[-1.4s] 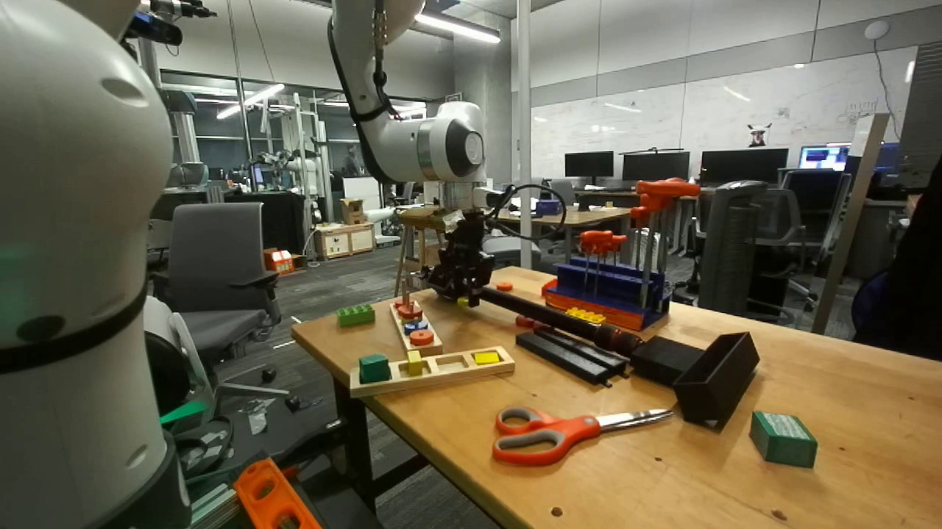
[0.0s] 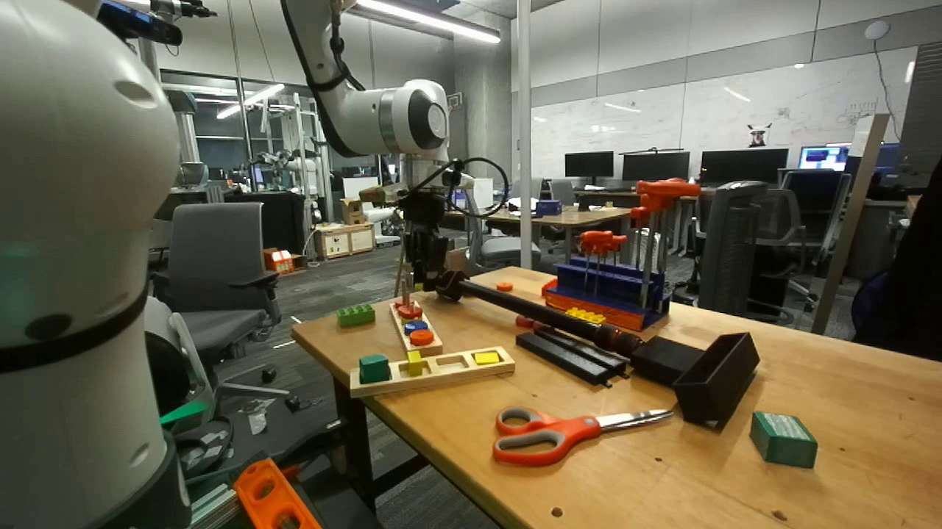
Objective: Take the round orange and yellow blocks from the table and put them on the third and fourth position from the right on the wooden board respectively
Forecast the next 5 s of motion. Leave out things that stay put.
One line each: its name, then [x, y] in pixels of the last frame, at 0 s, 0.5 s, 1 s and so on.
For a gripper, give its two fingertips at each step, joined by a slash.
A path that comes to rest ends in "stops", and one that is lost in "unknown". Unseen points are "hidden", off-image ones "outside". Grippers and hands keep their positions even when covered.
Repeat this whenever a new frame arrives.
round yellow block: [418, 287] [417, 285] [416, 284] [411, 284] [405, 288] [402, 291] [401, 291] [399, 292] [400, 297] [402, 303] [405, 309]
gripper: [430, 290]/[420, 287] [427, 295]/[418, 292] [429, 292]/[420, 288] [423, 288]/[415, 284] [414, 291]/[407, 286] [410, 293]/[403, 289] [410, 294]/[403, 289] [408, 297]/[401, 291] [405, 305]/[394, 297] [416, 306]/[395, 296] [442, 270]/[416, 266]

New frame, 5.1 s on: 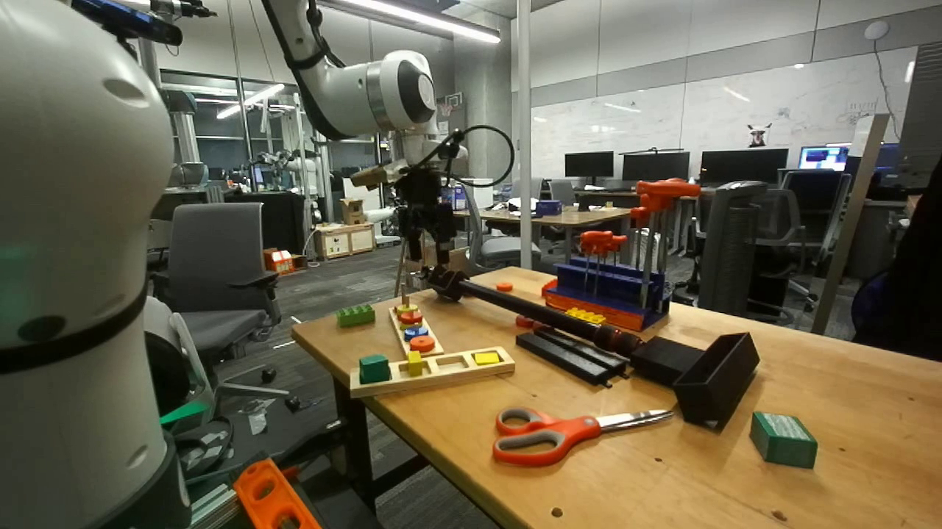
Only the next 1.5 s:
gripper: [444, 262]/[418, 259] [456, 204]/[428, 212] [443, 134]/[408, 143] [412, 72]/[362, 76]

